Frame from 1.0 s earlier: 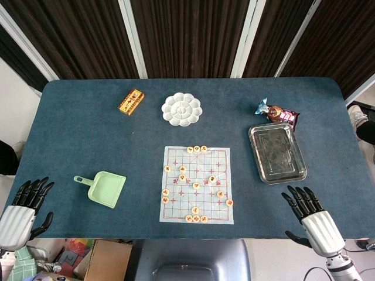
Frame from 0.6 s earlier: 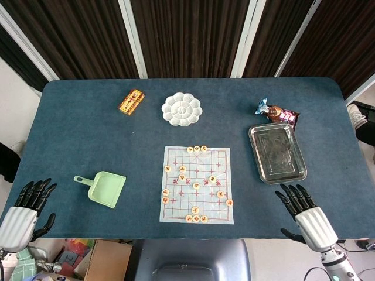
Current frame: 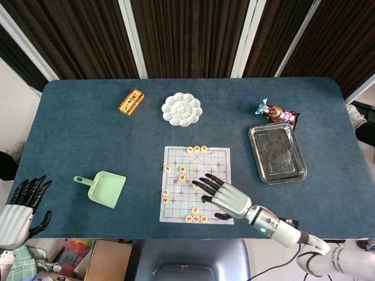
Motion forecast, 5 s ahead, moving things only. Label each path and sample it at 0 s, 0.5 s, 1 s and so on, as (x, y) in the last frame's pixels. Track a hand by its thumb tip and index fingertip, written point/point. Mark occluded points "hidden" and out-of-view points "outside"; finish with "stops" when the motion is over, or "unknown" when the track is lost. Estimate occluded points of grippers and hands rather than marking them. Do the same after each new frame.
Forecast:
round wooden Chinese chess piece: (195, 210) (195, 210) (195, 210) (195, 210) (195, 209) (198, 204) (197, 200) (190, 197) (185, 194) (187, 192) (187, 192)
left robot hand: (50, 211)/(51, 181) (47, 210)/(48, 180) (47, 210)/(49, 180) (47, 210)/(47, 180) (47, 210)/(47, 180) (46, 211)/(46, 180) (46, 211)/(46, 181) (43, 211)/(44, 181) stops
right robot hand: (215, 214)/(203, 201) (204, 211)/(193, 201) (199, 212)/(189, 204) (198, 214)/(188, 205) (198, 212)/(189, 203) (200, 208)/(192, 199) (199, 204)/(192, 195) (192, 200)/(185, 192) (188, 198)/(181, 190) (189, 196)/(183, 188) (190, 196)/(183, 187)

